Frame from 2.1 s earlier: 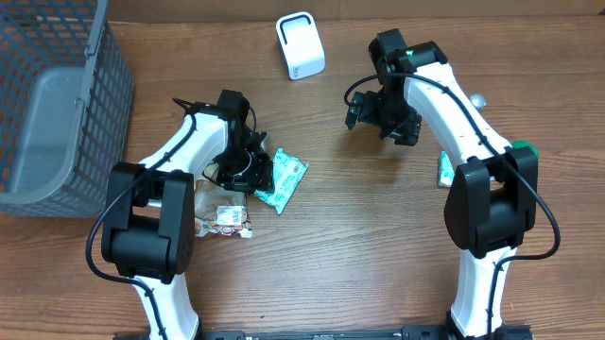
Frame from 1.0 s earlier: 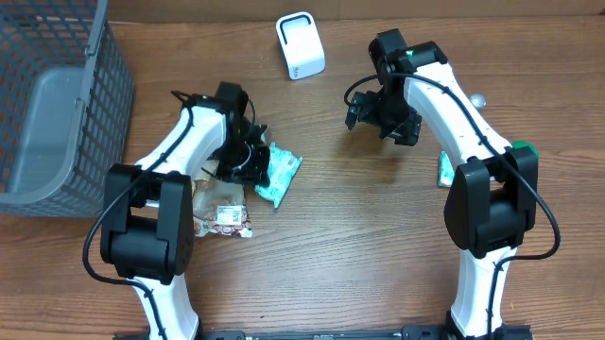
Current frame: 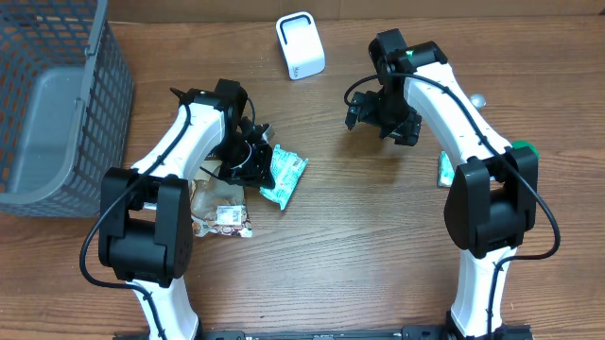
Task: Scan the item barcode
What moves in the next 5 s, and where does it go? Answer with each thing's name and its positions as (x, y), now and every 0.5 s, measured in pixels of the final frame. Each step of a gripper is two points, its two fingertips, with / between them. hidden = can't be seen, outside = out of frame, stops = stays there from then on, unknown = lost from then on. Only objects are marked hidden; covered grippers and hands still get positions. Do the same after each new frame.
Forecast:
teal soft packet: (284, 177) (284, 174) (284, 173) (285, 172) (285, 171) (282, 162) (271, 121) (260, 81) hidden hidden (265, 15)
robot's left gripper: (269, 187)/(271, 187) (270, 185)/(272, 185) (270, 184)/(272, 184) (270, 183)/(272, 183) (270, 182)/(272, 182) (270, 181)/(272, 181) (270, 181)/(272, 180) (252, 117)/(254, 117) outside (250, 5)/(253, 6) (257, 18)/(258, 19)
robot's right gripper: (354, 128)/(395, 142) (354, 128)/(395, 142) (354, 128)/(395, 142) (361, 136)/(403, 150) (404, 110)/(446, 131) (402, 112)/(445, 128) (400, 100)/(443, 113) (399, 95)/(442, 108) stops

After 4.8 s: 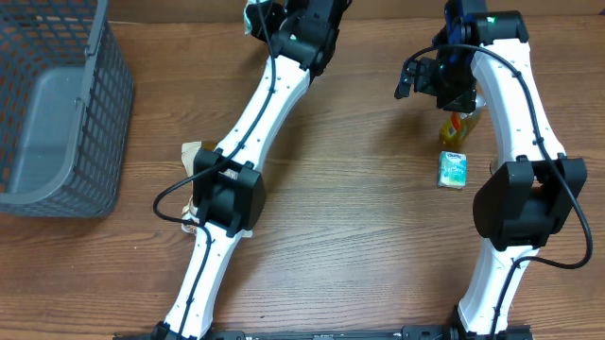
teal soft packet: (259, 13) (275, 18) (284, 29) (297, 50) (316, 86) (335, 122) (360, 167) (389, 205) (406, 215) stops
robot's left gripper: (251, 13)/(253, 14) (266, 26)/(267, 27) (275, 42)/(276, 43) (279, 48)/(280, 49) (298, 62)/(300, 64) (320, 122)/(322, 123) (343, 174)/(345, 174) (380, 210)/(382, 211) (385, 214)/(397, 217) (370, 205)/(386, 210) (372, 204)/(380, 207)

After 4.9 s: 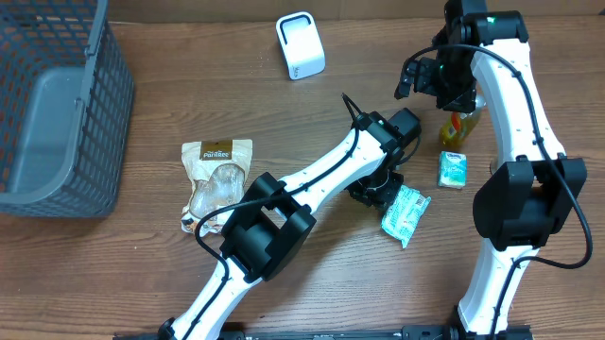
teal soft packet: (406, 215) (411, 220) (421, 222) (421, 222) (423, 218) (430, 210) (428, 200) stops
robot's left gripper: (372, 204)/(379, 207) (390, 209)/(395, 212) (391, 213)/(404, 219) (395, 220)/(407, 225) (401, 220)/(416, 224) (418, 218)/(418, 218) (409, 201)/(429, 201) (386, 184)/(414, 189) (244, 144)/(287, 148) (185, 160)/(194, 158) (184, 198)/(184, 197)

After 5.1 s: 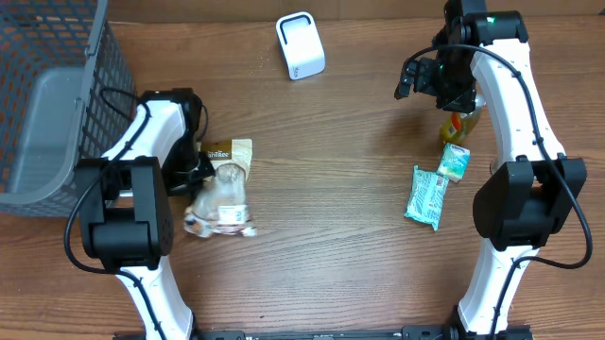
beige and brown snack pouch: (219, 188) (263, 174) (264, 174) (264, 174) (268, 174) (279, 176) (290, 177) (294, 178) (294, 178) (294, 185) (301, 195)
robot's left gripper: (195, 200)/(195, 200) (248, 202)/(248, 202) (243, 183)/(243, 182) (233, 145)/(245, 145) (231, 160)/(245, 161) (222, 159)/(225, 159) (238, 210)/(243, 209) (255, 181)/(256, 181) (276, 126)/(276, 126) (266, 160)/(266, 160) (274, 196)/(278, 196)

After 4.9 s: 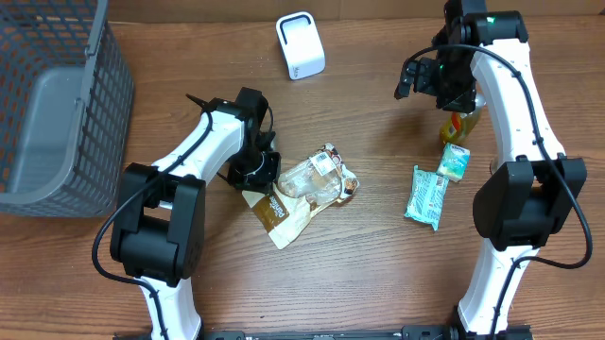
beige and brown snack pouch: (301, 195) (301, 195) (301, 195) (301, 195) (304, 199) (306, 200) (313, 195) (313, 195) (312, 195) (312, 194) (311, 190)
robot's left gripper: (270, 193)/(272, 193) (275, 183)/(288, 182) (271, 165)/(296, 179) (271, 179)/(294, 197) (277, 187)/(296, 203) (287, 195)/(296, 201) (282, 176)/(307, 187) (276, 175)/(310, 191) (290, 182)/(309, 193) (296, 187)/(308, 194) (297, 197)/(298, 197)

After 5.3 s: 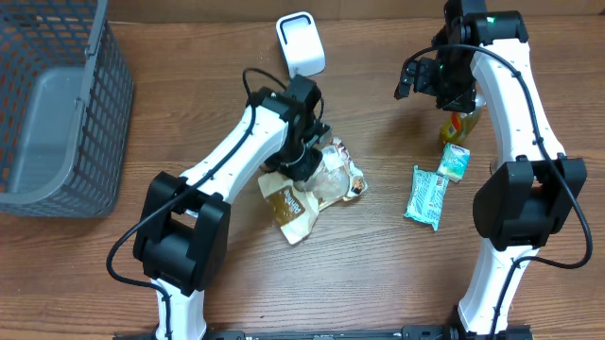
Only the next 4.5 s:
beige and brown snack pouch: (311, 188) (324, 192) (326, 189) (318, 183) (306, 177) (306, 179) (304, 184) (304, 184) (305, 183) (306, 177)
robot's left gripper: (302, 177)/(303, 177) (315, 183)/(315, 183) (319, 178)/(319, 178) (306, 172)/(306, 172) (298, 167)/(298, 167) (293, 165)/(303, 170) (287, 157)/(313, 170) (317, 200)/(318, 200) (291, 216)/(297, 218) (277, 200)/(277, 200)

